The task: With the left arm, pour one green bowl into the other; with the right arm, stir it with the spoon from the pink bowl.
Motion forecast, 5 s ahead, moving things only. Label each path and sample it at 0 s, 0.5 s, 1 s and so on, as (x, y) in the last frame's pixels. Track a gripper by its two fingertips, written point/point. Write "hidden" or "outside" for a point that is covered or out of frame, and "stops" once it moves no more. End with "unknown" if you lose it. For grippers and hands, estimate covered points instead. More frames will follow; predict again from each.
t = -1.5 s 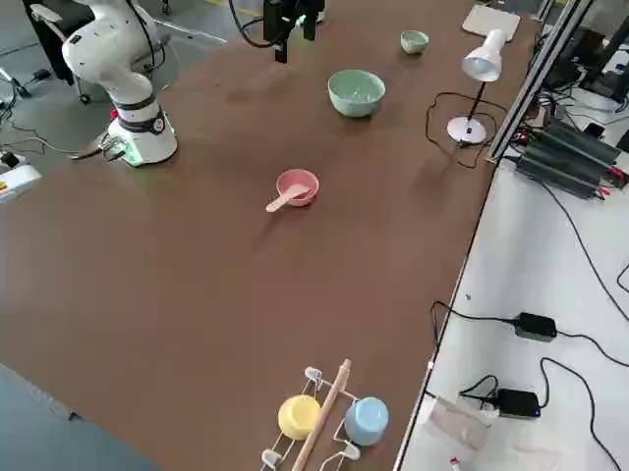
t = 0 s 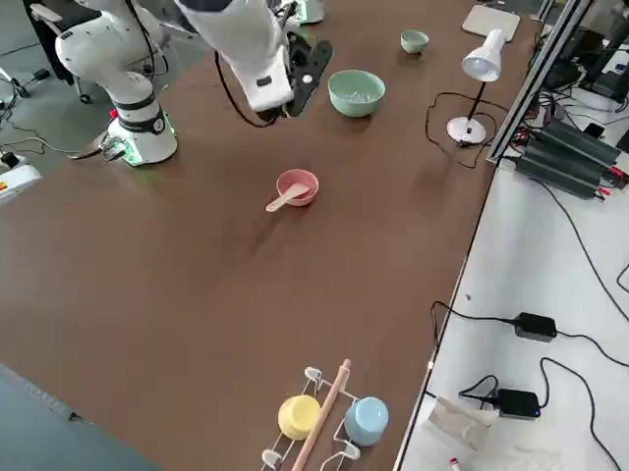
small green bowl: (415, 41) (415, 41) (415, 41) (415, 41) (418, 39) (420, 37) (422, 32) (421, 15) (409, 17) (395, 24) (385, 29)
robot's left gripper: outside (423, 2)/outside (417, 23)/(421, 17) (418, 33)/(420, 28) (419, 35)/(420, 32) (420, 34)/(420, 33) (427, 22)/(427, 22) (422, 4)/(422, 4) (411, 2)/(411, 1) (394, 13)/(393, 12) (381, 20)/(381, 19)
robot's right gripper: (283, 113)/(304, 73) (278, 148)/(288, 108) (270, 174)/(279, 137) (267, 196)/(275, 164) (267, 205)/(276, 175) (265, 225)/(268, 195) (267, 228)/(269, 200) (266, 224)/(268, 199) (270, 214)/(270, 194) (272, 209)/(273, 196) (272, 206)/(273, 200)

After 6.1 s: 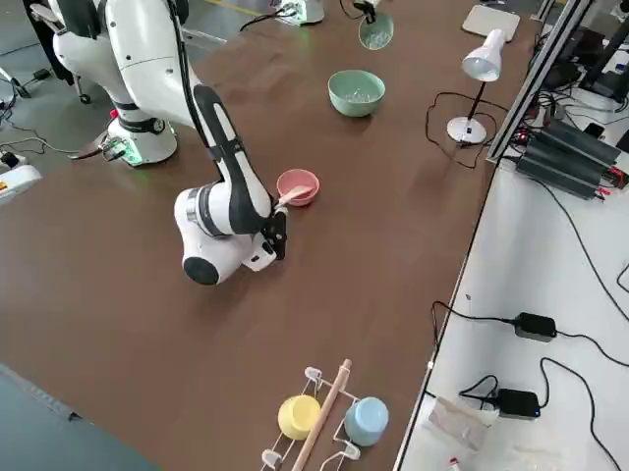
small green bowl: (376, 30) (376, 33) (376, 36) (375, 39) (375, 46) (376, 51) (380, 43) (380, 40) (381, 37) (386, 36) (394, 38)
wooden spoon: (291, 196) (291, 187) (292, 177) (292, 171) (300, 162) (311, 148) (322, 127) (329, 114) (336, 101) (338, 93) (337, 88)
robot's left gripper: (373, 16)/(373, 15) (370, 21)/(369, 20) (371, 26)/(370, 25) (367, 32)/(367, 31) (368, 39)/(368, 39) (368, 45)/(367, 44) (372, 36)/(371, 36) (369, 34)/(368, 34) (369, 28)/(369, 27) (377, 32)/(376, 32) (382, 39)/(381, 39)
robot's right gripper: (276, 204)/(276, 202) (276, 199)/(276, 197) (279, 186)/(280, 184) (278, 173)/(279, 171) (283, 161)/(283, 159) (296, 143)/(296, 140) (309, 110)/(310, 107) (326, 87)/(328, 86) (333, 74)/(334, 72) (336, 66)/(337, 64) (335, 61)/(336, 60)

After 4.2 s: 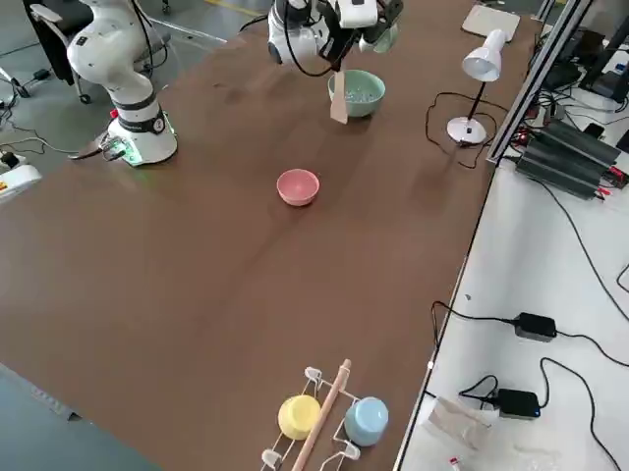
small green bowl: (381, 35) (389, 37) (397, 39) (410, 34) (424, 26) (431, 23) (433, 22) (435, 22) (430, 35) (425, 42) (422, 46)
wooden spoon: (339, 96) (338, 91) (336, 85) (342, 74) (350, 60) (352, 58) (352, 63) (351, 69) (351, 76) stops
robot's left gripper: (372, 27)/(371, 27) (380, 36)/(379, 35) (387, 35)/(386, 35) (406, 26)/(405, 26) (417, 20)/(416, 19) (428, 8)/(427, 7) outside (428, 9)/(427, 8) (421, 27)/(420, 27) (414, 35)/(413, 35) (415, 40)/(408, 37)
robot's right gripper: (335, 70)/(336, 68) (336, 64)/(337, 62) (335, 60)/(336, 58) (338, 44)/(339, 42) (350, 36)/(351, 34) (351, 30)/(353, 28) (348, 30)/(349, 29) (347, 45)/(348, 44) (347, 59)/(348, 58) (345, 61)/(346, 60) (345, 54)/(346, 53)

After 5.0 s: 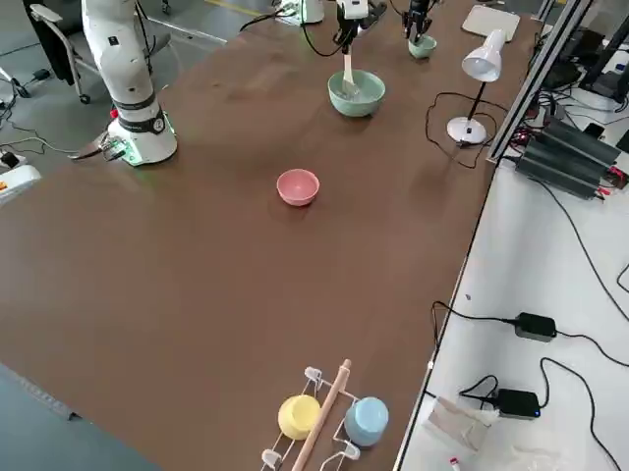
wooden spoon: (348, 75) (363, 80) (362, 79) (358, 77) (357, 75) (359, 73) (361, 72) (356, 66) (352, 60) (344, 61) (326, 87)
robot's left gripper: (415, 40)/(408, 37) (431, 31)/(416, 27) (445, 12)/(430, 7) outside outside outside outside outside outside outside outside
robot's right gripper: (345, 54)/(346, 53) (363, 60)/(364, 59) (357, 67)/(358, 66) (352, 58)/(352, 58) (357, 57)/(358, 56) (358, 68)/(359, 68) (359, 48)/(360, 47) (362, 15)/(364, 14) (358, 17)/(359, 16) (343, 29)/(345, 28) (324, 60)/(325, 58)

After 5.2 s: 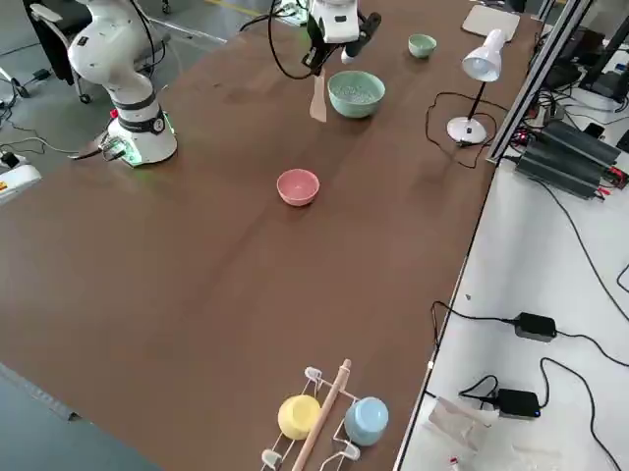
wooden spoon: (318, 97) (310, 124) (301, 150) (296, 167) (294, 177) (292, 183) (292, 186) (292, 189) (291, 191) stops
robot's right gripper: (316, 74)/(317, 72) (302, 101)/(303, 99) (287, 138)/(288, 136) (277, 148)/(278, 146) (276, 158)/(277, 156) (279, 165)/(280, 163) (279, 171)/(280, 169) (276, 179)/(277, 177) (276, 184)/(277, 181) (276, 189)/(280, 180) (276, 195)/(281, 182)

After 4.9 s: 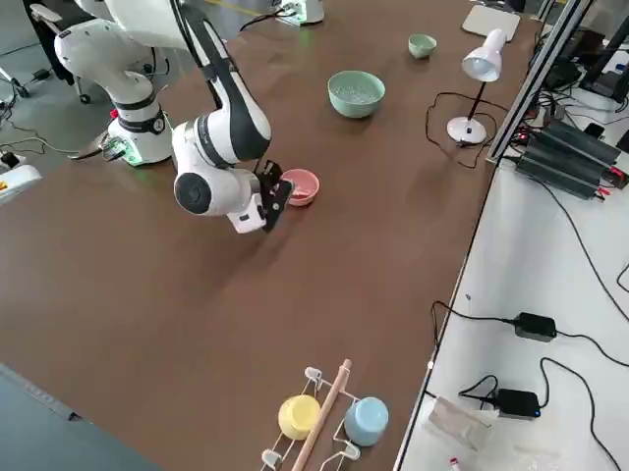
robot's right gripper: (276, 194)/(281, 181) (276, 201)/(283, 186) (277, 206)/(285, 187) (276, 210)/(285, 186) (278, 214)/(290, 184) (283, 204)/(300, 172) (296, 175)/(314, 143) (298, 121)/(320, 95) (288, 71)/(313, 48) (261, 55)/(286, 33) (263, 45)/(287, 23)

